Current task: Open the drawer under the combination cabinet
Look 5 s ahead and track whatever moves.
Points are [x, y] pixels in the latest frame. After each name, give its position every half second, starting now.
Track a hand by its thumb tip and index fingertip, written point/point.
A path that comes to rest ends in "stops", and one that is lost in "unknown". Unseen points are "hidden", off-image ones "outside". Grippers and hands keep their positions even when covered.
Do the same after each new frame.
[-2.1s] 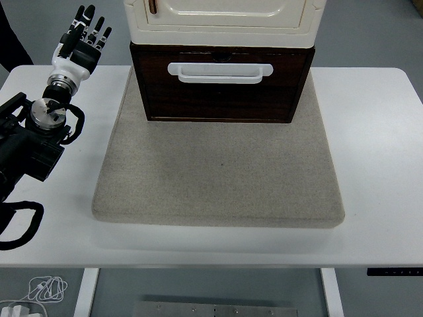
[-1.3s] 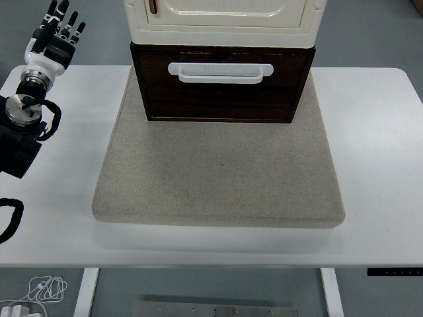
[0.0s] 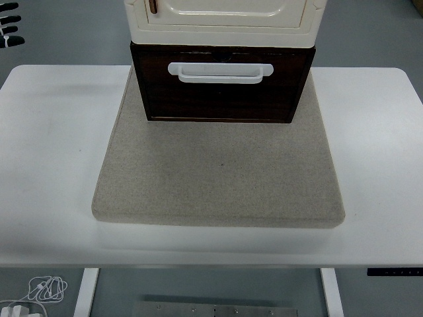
left robot hand: [23, 41]/[17, 5] [38, 117]/[57, 59] [46, 129]/[79, 71] [74, 114]/[115, 57] [119, 113]/[164, 60] [161, 109]/[205, 59] [194, 108]/[235, 59] [206, 110]/[241, 61] [202, 112]/[233, 63] [204, 117]/[233, 69] [205, 119]/[233, 73]

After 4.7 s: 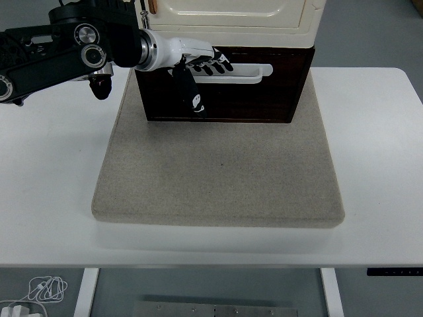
dark wooden drawer with white handle: [221, 71] [221, 72] [222, 73] [223, 76] [223, 78] [223, 79] [223, 80] [223, 80] [224, 82] stops
left robot hand: [204, 117]/[232, 70] [206, 121]/[233, 75] [208, 125]/[236, 80] [210, 130]/[242, 85] [209, 134]/[243, 89] [211, 134]/[245, 88] [211, 133]/[244, 86] [210, 136]/[244, 91] [210, 143]/[245, 98] [207, 145]/[245, 101] [203, 146]/[243, 103]

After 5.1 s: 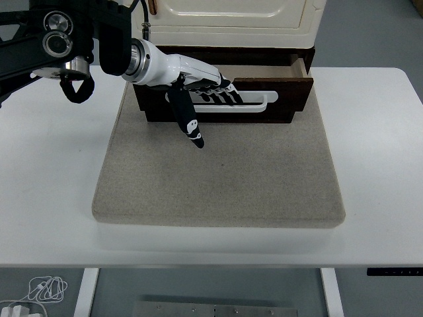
left robot hand: [202, 147]/[242, 103] [203, 149]/[244, 104] [205, 150]/[245, 106] [208, 146]/[246, 101] [207, 147]/[245, 103] [208, 152]/[247, 109] [219, 134]/[263, 86] [229, 33]/[274, 0] outside outside [58, 0]/[48, 0]

